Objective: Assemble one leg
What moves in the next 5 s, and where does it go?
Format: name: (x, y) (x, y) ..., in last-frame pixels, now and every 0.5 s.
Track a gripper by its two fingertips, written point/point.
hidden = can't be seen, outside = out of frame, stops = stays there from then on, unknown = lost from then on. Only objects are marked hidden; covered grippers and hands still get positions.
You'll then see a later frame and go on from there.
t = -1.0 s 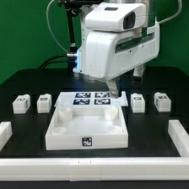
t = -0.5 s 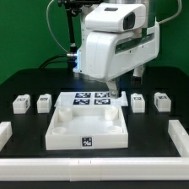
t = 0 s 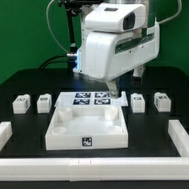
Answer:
white square tabletop: (87, 128) (87, 128) (87, 128) (87, 128) (88, 129) (91, 130) (93, 132) (109, 140) (125, 142) (131, 143) (132, 143)
robot gripper: (116, 97)/(136, 85) (116, 98)/(135, 85) (98, 100)/(100, 87) (89, 120)/(90, 105) (87, 124)/(88, 110) (89, 123)/(89, 114) (90, 121)/(90, 117) (104, 127)/(103, 124) (119, 129)/(119, 126) (125, 132)/(124, 125) (125, 134)/(123, 122)

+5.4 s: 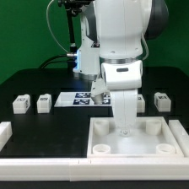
robot gripper: (125, 136)/(123, 120) (129, 126)/(129, 111) (132, 115)/(136, 101) (138, 107)/(154, 94) (149, 100)/(178, 92) (155, 96)/(187, 93) (154, 96)/(187, 95) (150, 96)/(182, 95) (150, 100)/(180, 100) (155, 102)/(174, 101) (158, 102)/(170, 102)

